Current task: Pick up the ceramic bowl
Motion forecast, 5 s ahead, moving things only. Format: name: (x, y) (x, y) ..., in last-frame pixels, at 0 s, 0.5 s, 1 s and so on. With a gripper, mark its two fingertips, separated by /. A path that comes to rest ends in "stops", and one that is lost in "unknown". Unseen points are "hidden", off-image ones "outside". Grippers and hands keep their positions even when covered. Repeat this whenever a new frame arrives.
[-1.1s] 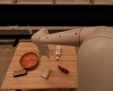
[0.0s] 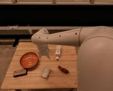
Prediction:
robot's right gripper: (40, 60)/(51, 59) (40, 60)/(51, 59) (40, 60)/(51, 59) (32, 59)/(43, 56) (27, 60)/(37, 58) (30, 58)/(39, 56) (31, 56)/(40, 55) (32, 57)/(42, 56) (35, 59)/(43, 58) (38, 58)/(40, 58) (37, 58)/(38, 58)

